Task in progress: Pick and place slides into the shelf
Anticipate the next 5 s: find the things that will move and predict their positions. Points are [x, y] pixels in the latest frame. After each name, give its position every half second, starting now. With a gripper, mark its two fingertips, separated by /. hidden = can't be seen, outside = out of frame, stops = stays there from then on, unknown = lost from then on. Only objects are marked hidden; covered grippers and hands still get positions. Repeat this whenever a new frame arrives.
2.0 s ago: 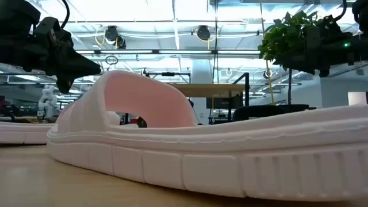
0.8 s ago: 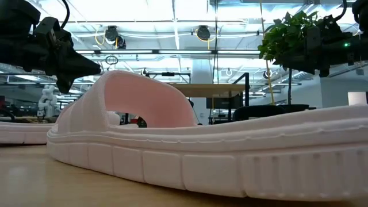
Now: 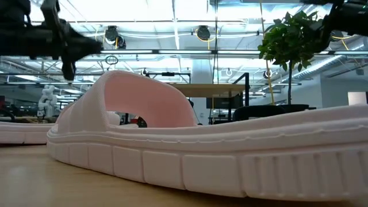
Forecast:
robot's left gripper: [104, 46]/[104, 43] outside outside [29, 53]/[24, 48] [60, 75]/[56, 76] [66, 92]/[61, 94] [62, 94]/[58, 95] [76, 95]/[65, 99] [89, 91]/[75, 98] [88, 95]/[74, 102] [91, 104]/[79, 112]
robot's right gripper: [298, 1]/[293, 18] outside outside outside outside outside outside outside outside outside outside

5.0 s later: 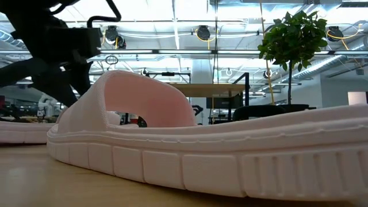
pink slide sandal: [62, 127] [63, 127] [62, 77] [113, 23] [147, 12] [145, 33] [141, 49] [138, 54] [135, 58] [133, 63] [133, 67]
robot's left gripper: [91, 104]/[79, 112] [92, 111]/[81, 119] [88, 112]/[87, 112] outside [151, 17]/[151, 17] [152, 22]/[152, 22] [147, 49]/[147, 49] [147, 60]/[147, 60] [147, 56]/[147, 56] [142, 57]/[142, 57] [140, 65]/[140, 65]

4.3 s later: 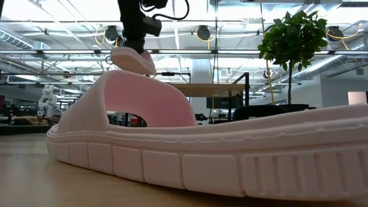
pink slide sandal: [133, 61] [133, 65] [134, 69] [134, 72] [134, 73] stops
robot's left gripper: [139, 56]/[139, 56] [140, 63]/[140, 63] [141, 70]/[141, 70] [139, 72]/[139, 72] [138, 76]/[138, 76] [137, 80]/[137, 81] [138, 78]/[138, 81] [139, 71]/[138, 75] [145, 23]/[147, 24] outside outside

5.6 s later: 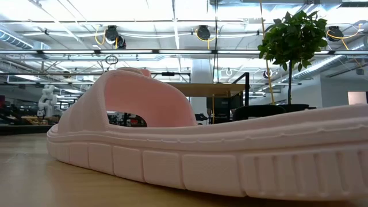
robot's left gripper: outside outside outside outside outside outside outside outside outside [171, 11]/outside [175, 16]/outside

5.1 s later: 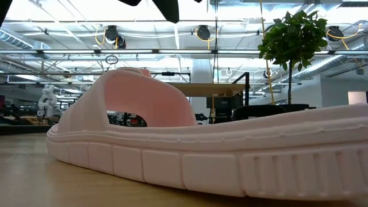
pink slide sandal: [207, 138] [207, 138] [207, 138] [207, 138] [207, 138] [207, 138] [207, 137] [206, 136] [205, 134] [184, 130] [179, 129]
robot's left gripper: [176, 17]/outside [179, 19]/outside [169, 28]/outside [218, 4]/outside [156, 40]/[198, 10] [141, 64]/[185, 38] [121, 84]/[158, 75] [111, 84]/[141, 85] [112, 104]/[143, 112] [108, 102]/[139, 111] [100, 102]/[134, 112]

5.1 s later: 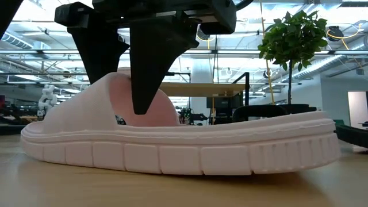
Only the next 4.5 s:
pink slide sandal: [179, 129] [179, 129] [178, 127] [175, 124] [168, 75] [164, 28] [172, 5] [168, 4] [174, 23] [177, 42]
robot's left gripper: [100, 102]/[133, 112] [101, 102]/[135, 112] [101, 102]/[135, 112] [107, 104]/[128, 110] [117, 84]/[117, 84] [155, 11]/[156, 11] outside outside [177, 21]/[177, 21] [175, 46]/[175, 46]

